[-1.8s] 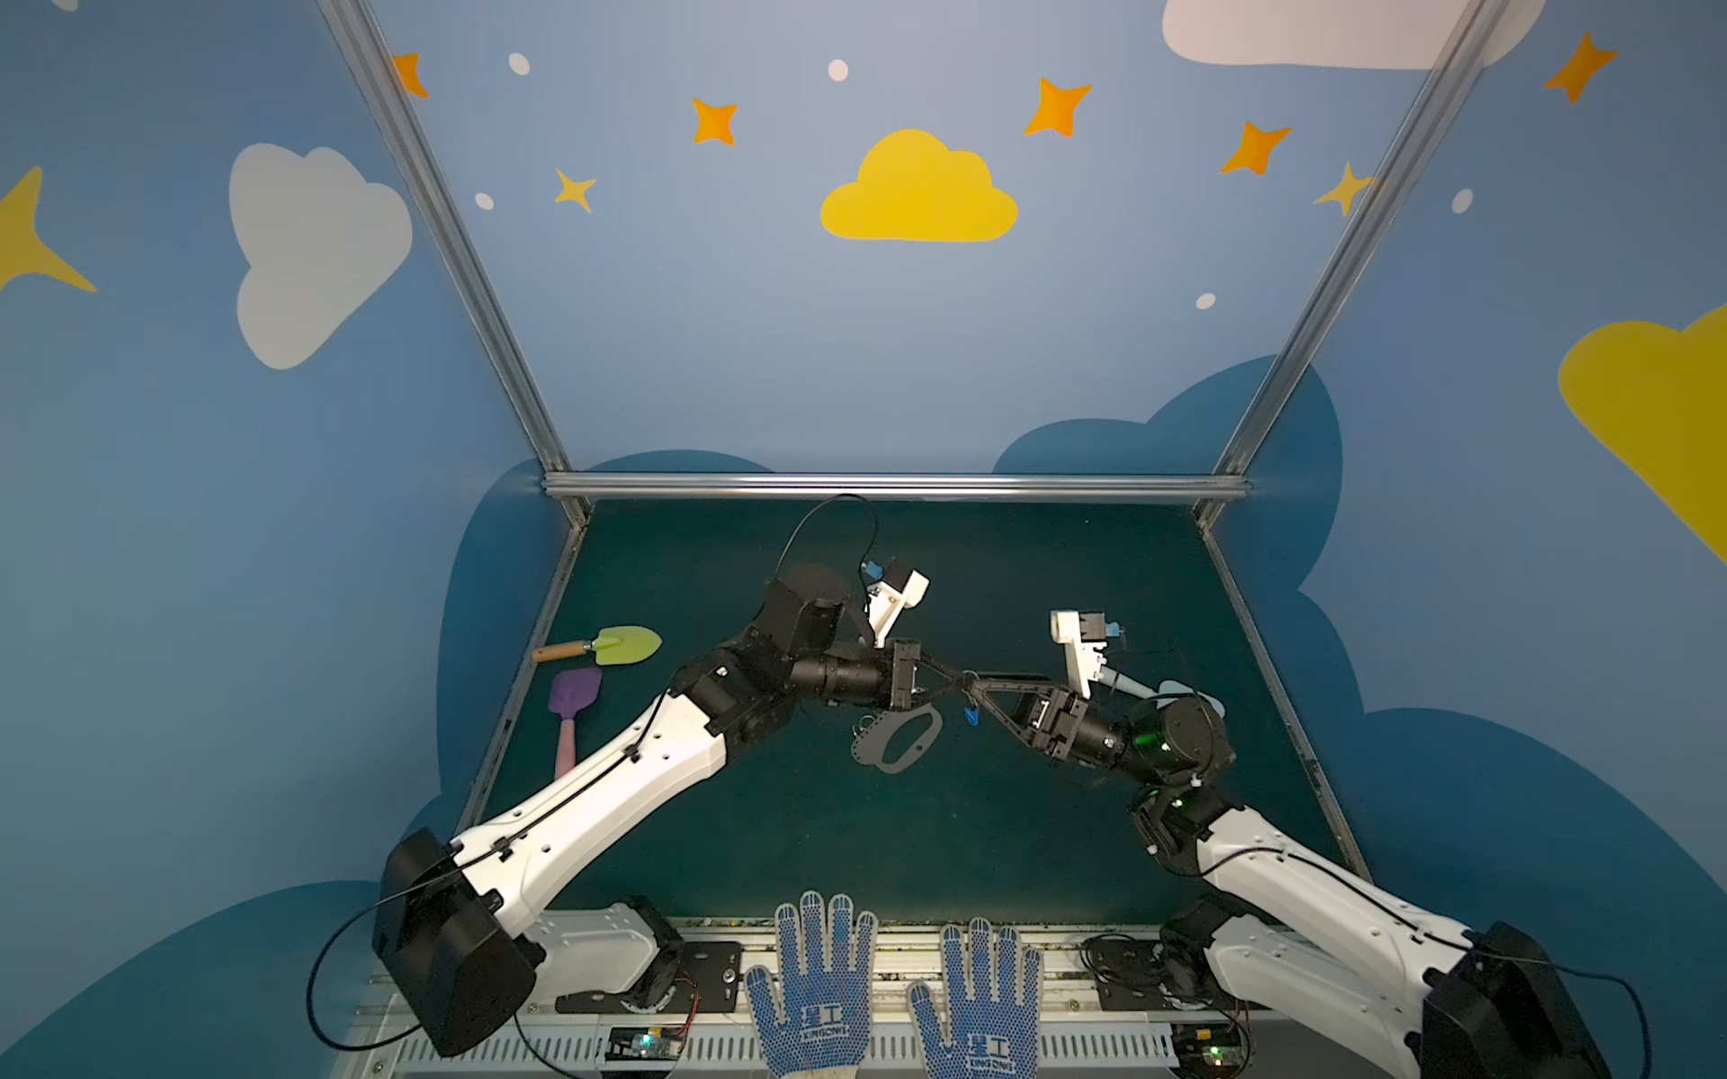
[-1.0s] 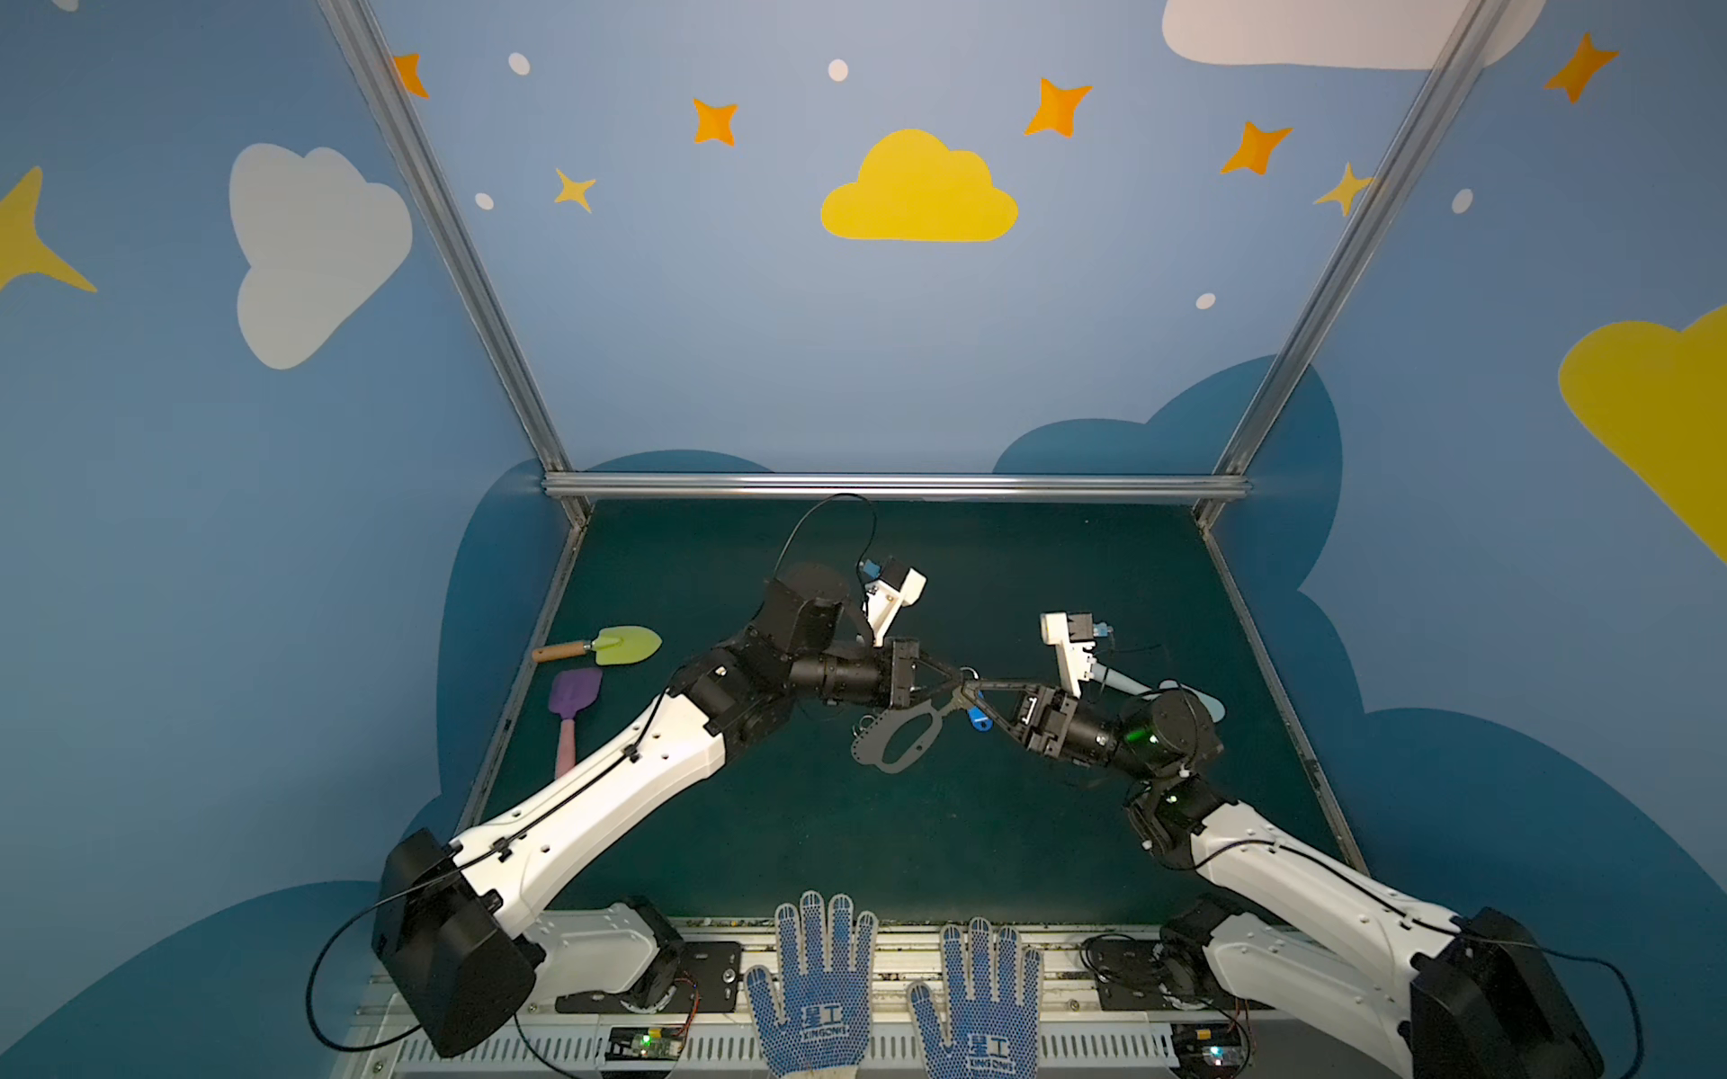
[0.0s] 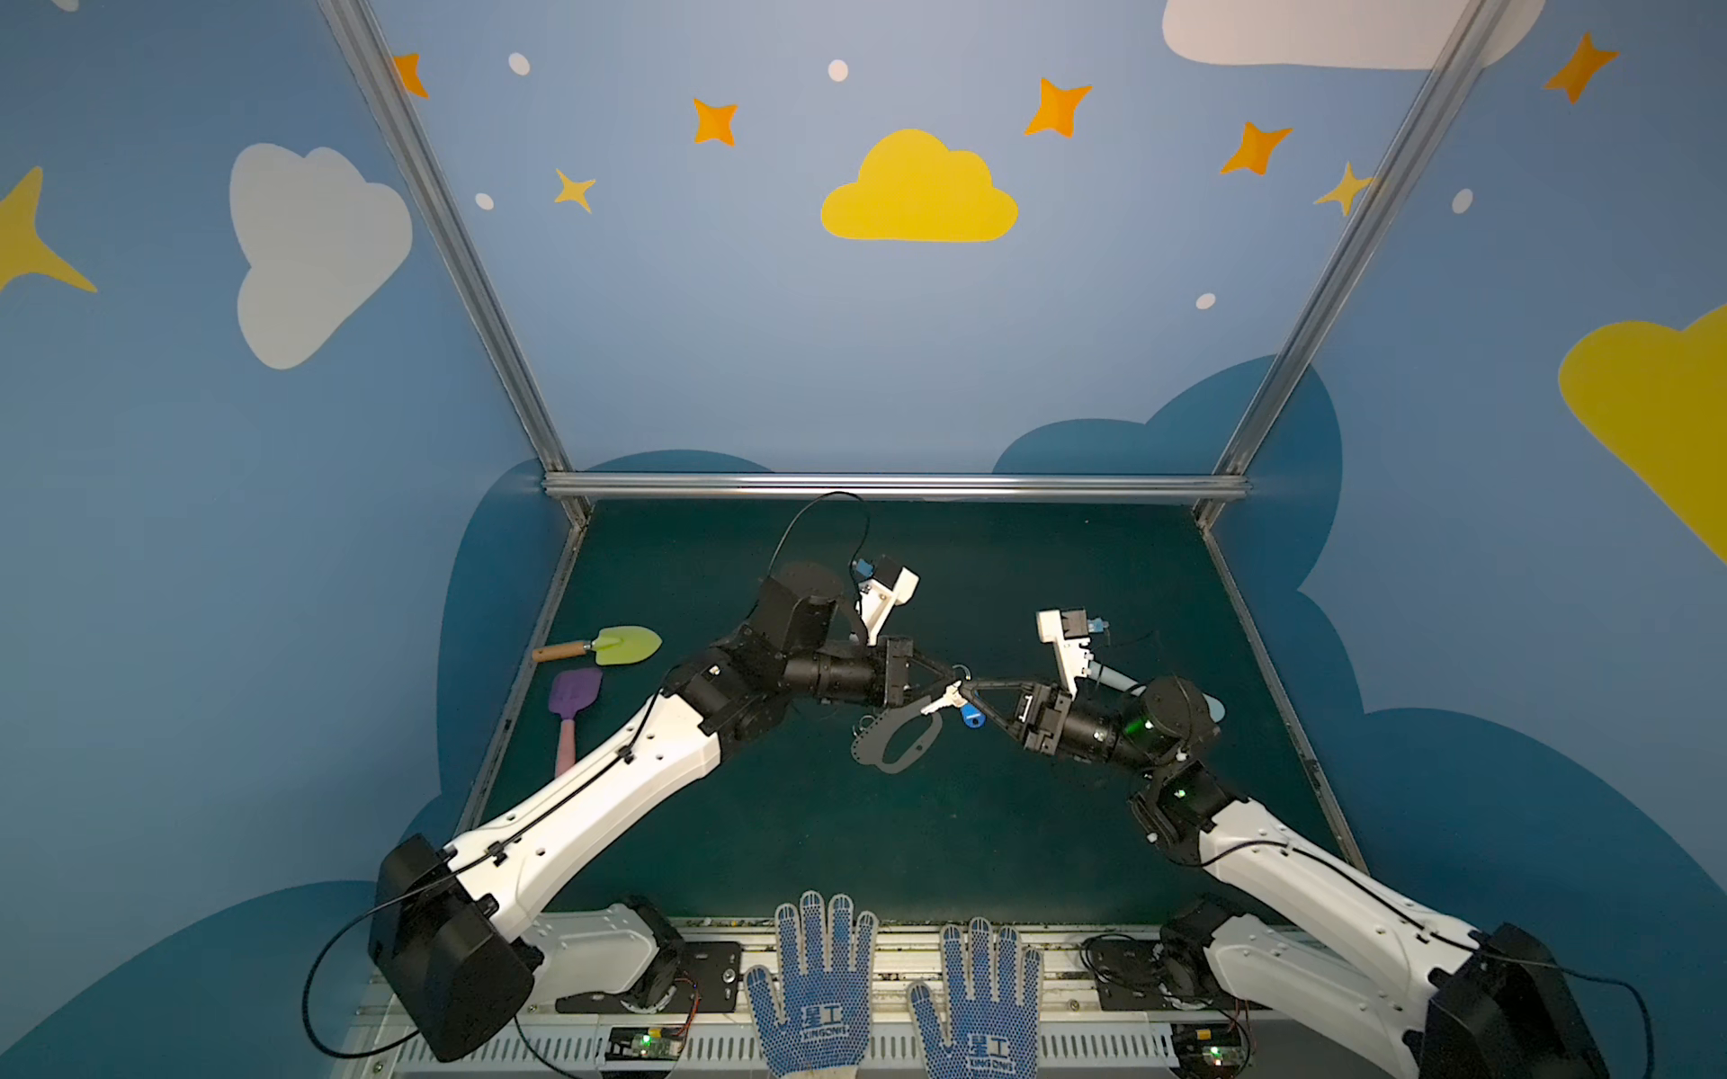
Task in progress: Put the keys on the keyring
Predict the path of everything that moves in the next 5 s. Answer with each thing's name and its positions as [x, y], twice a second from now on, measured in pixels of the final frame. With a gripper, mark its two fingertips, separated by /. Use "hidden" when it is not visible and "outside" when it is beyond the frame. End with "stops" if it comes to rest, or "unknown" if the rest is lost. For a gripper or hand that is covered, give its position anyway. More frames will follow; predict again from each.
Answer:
left gripper: [958, 672]/[955, 680] [958, 672]/[955, 680] [966, 672]/[963, 680] [966, 672]/[963, 680] [966, 672]/[963, 680] [968, 674]/[957, 684] [971, 676]/[950, 689] [938, 674]/[920, 689] [894, 677]/[884, 695] [880, 689]/[869, 708] [879, 695]/[868, 714]

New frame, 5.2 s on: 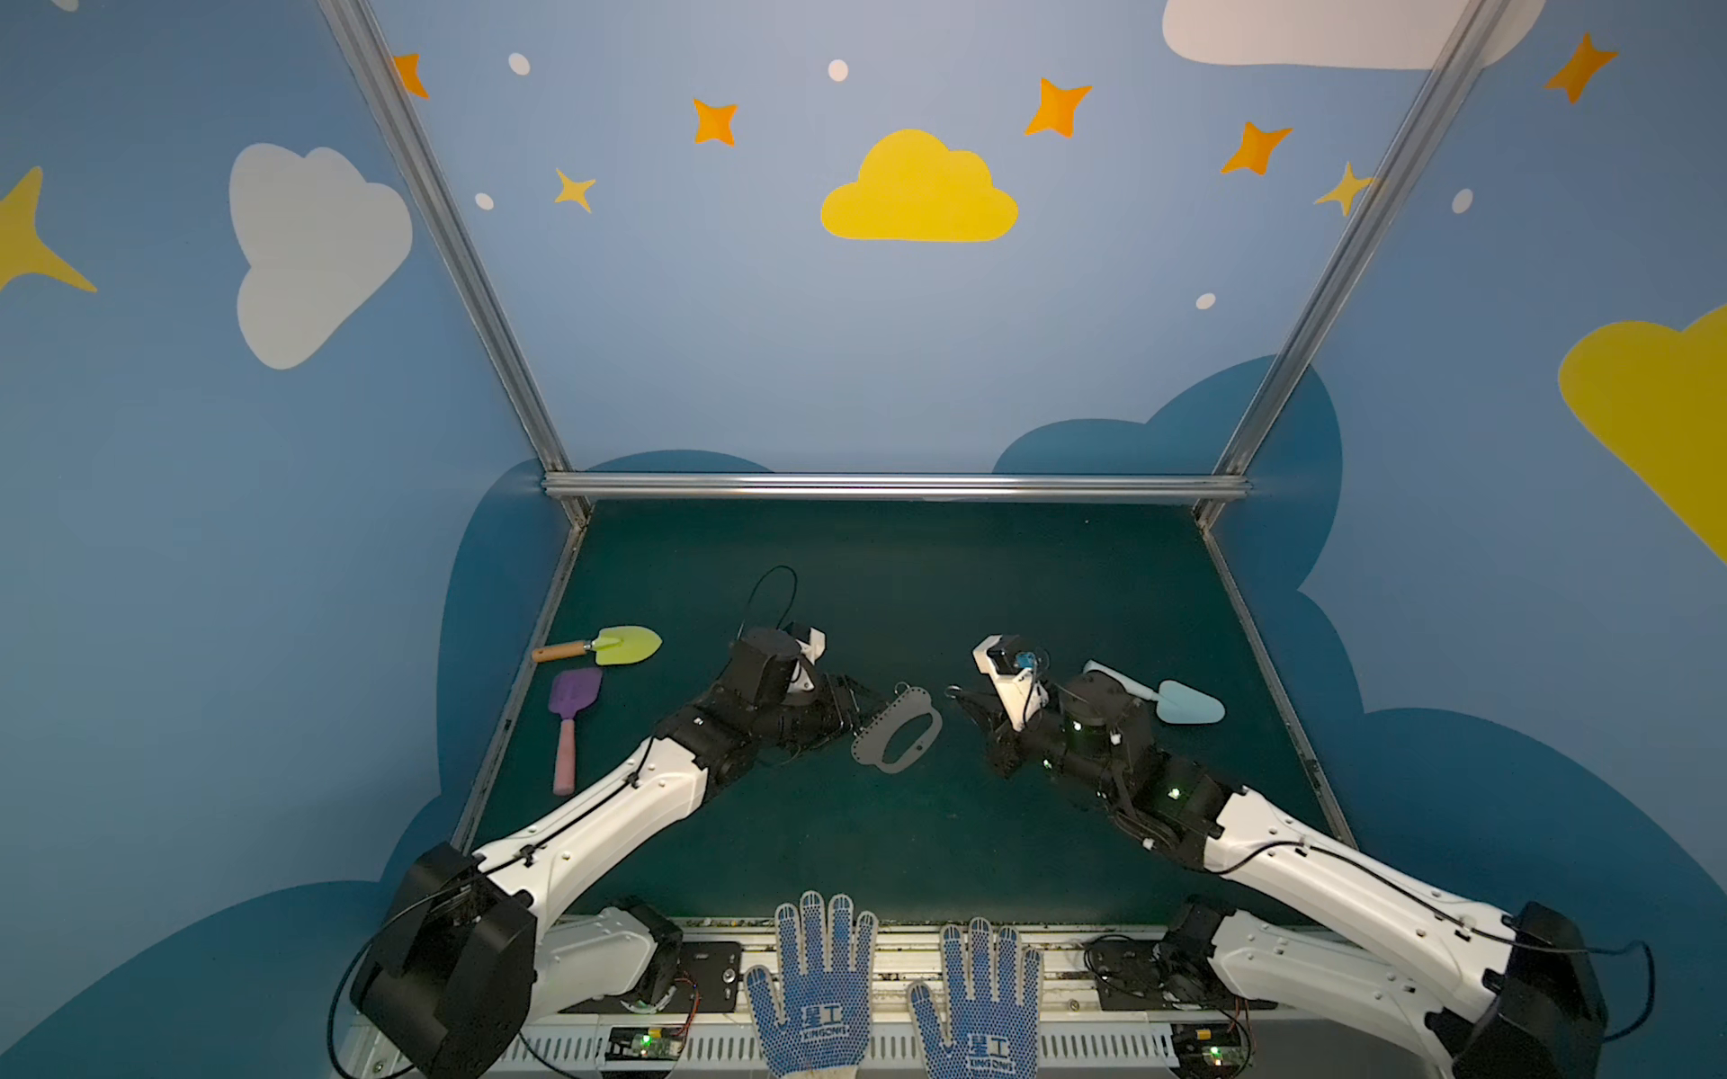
key with blue tag: [963, 704] [970, 699] [976, 693] [982, 688] [993, 680] [1006, 693] [969, 715] [965, 701] [961, 688] stops
left gripper: [880, 696]/[869, 715] [882, 698]/[871, 717] [883, 700]/[872, 718] [885, 701]/[874, 720] [885, 701]/[874, 720] [896, 723]/[882, 742] [901, 685]/[888, 704] [924, 669]/[911, 687] [947, 653]/[934, 669] stops
right gripper: [953, 688]/[950, 693] [962, 679]/[959, 685] [971, 670]/[968, 677] [980, 661]/[977, 669] [1001, 653]/[998, 661] [1012, 666]/[1009, 674] [966, 691]/[966, 699] [963, 676]/[963, 684] [961, 661]/[961, 669] stops

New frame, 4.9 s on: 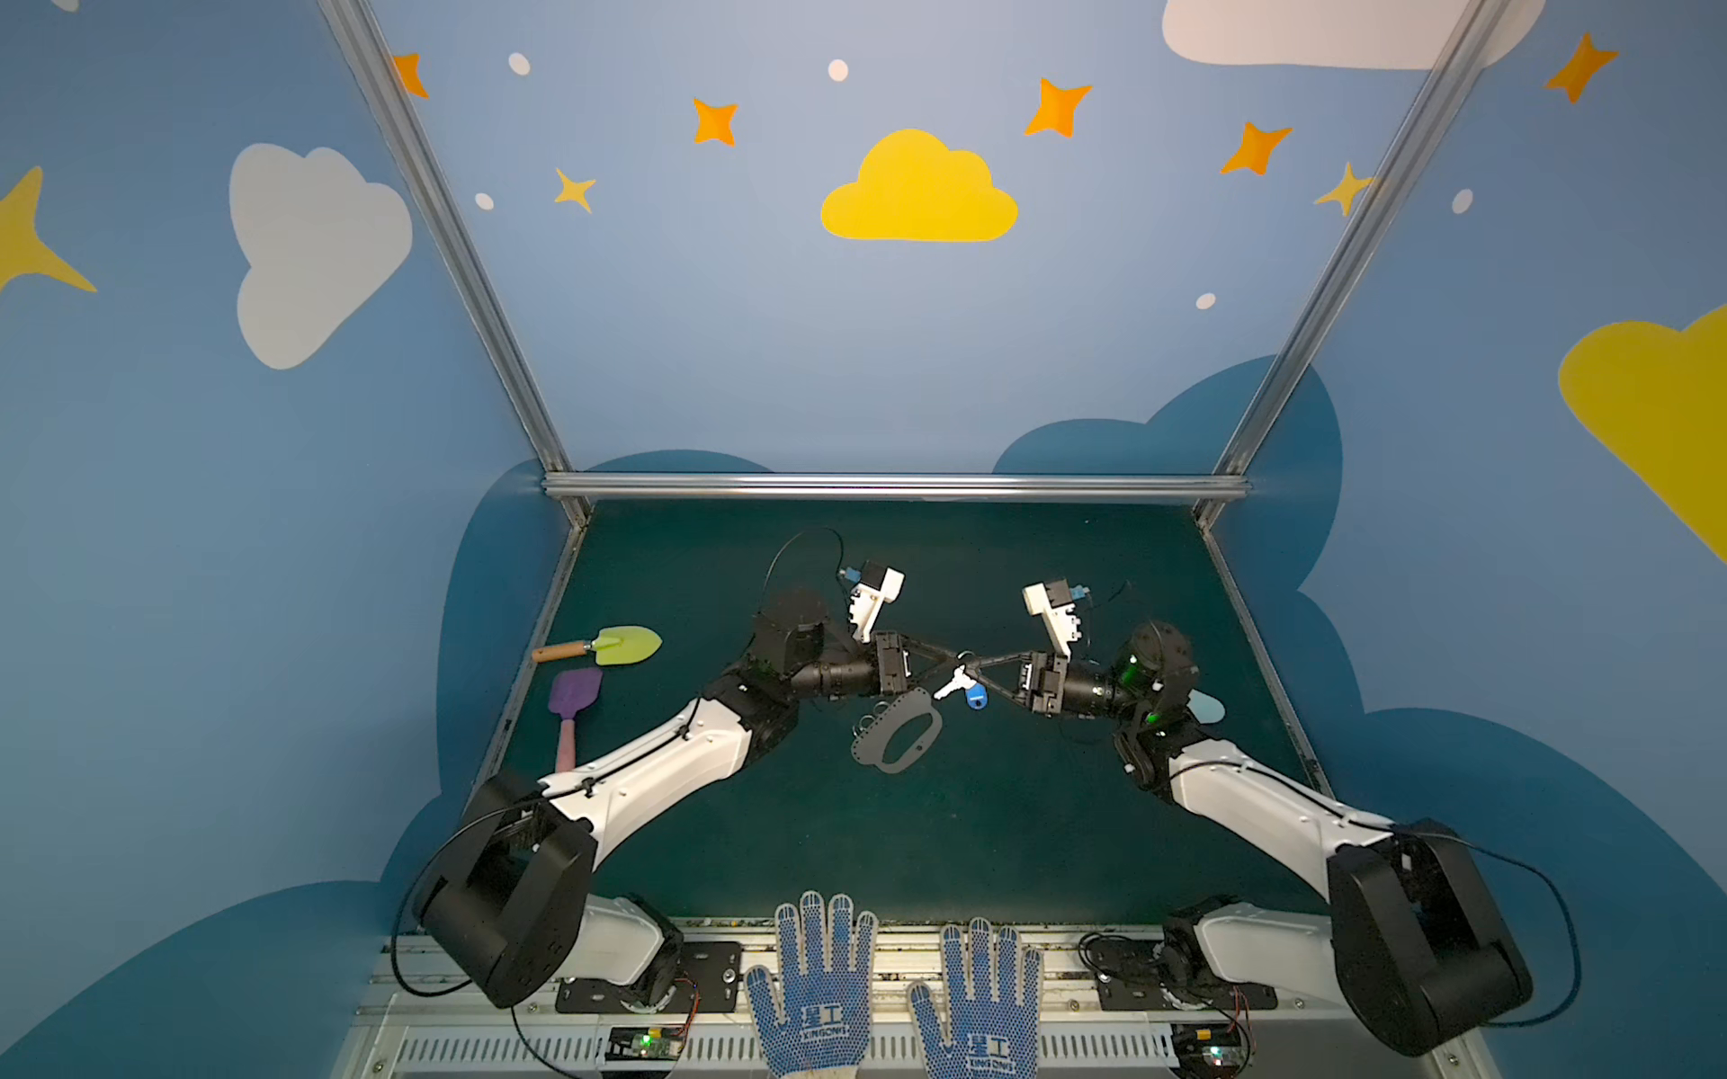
key with blue tag: [966, 688] [969, 685] [987, 677] [999, 672] [990, 672] [986, 675] [990, 695] [996, 707] stops
left gripper: [961, 655]/[953, 666] [912, 650]/[901, 669] [911, 667]/[900, 685] [909, 681]/[898, 697] [905, 682]/[894, 699] [897, 686]/[886, 704] [879, 706]/[870, 725] [879, 710]/[866, 731] [888, 701]/[866, 726] [891, 706]/[869, 732] [896, 696]/[864, 719]
right gripper: [966, 661]/[966, 669] [958, 664]/[955, 669] [980, 654]/[975, 660] [992, 648]/[987, 654] [982, 650]/[977, 655] [978, 654]/[972, 659] [984, 675]/[979, 681] [991, 688]/[985, 694] stops

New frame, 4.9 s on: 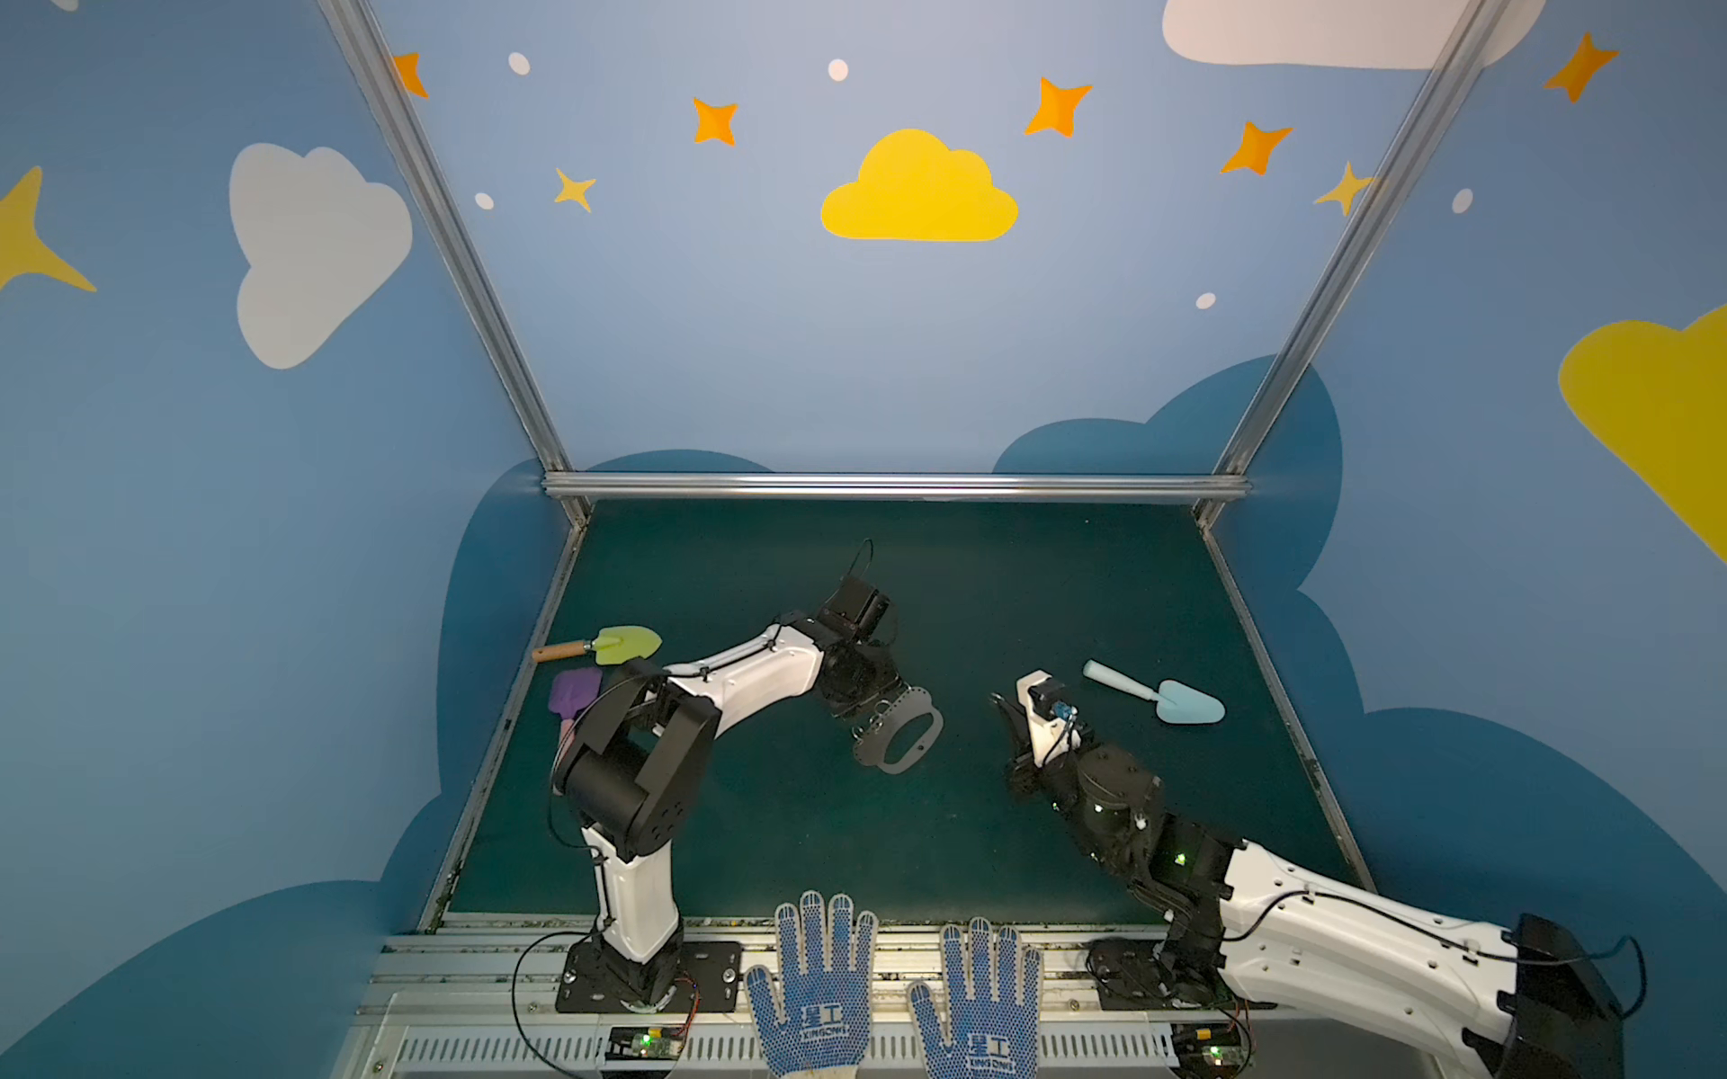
key with blue tag: [1004, 712] [1004, 712] [1004, 712] [1004, 714] [1004, 715] [1004, 715] [974, 728] [953, 738] [935, 732] [918, 724] [915, 734]
left gripper: [899, 691]/[866, 715] [888, 718]/[855, 734] [888, 713]/[855, 729] [883, 721]/[860, 735] [879, 720]/[859, 731] [872, 718]/[858, 726] [880, 712]/[866, 720] stops
right gripper: [998, 693]/[993, 699] [998, 693]/[993, 699] [998, 693]/[993, 699] [998, 696]/[993, 701] [998, 696]/[993, 701] [998, 699]/[993, 704] [966, 707]/[961, 712] [954, 716]/[949, 724] [936, 711]/[931, 719] [916, 703]/[913, 711] [914, 712]/[912, 720]

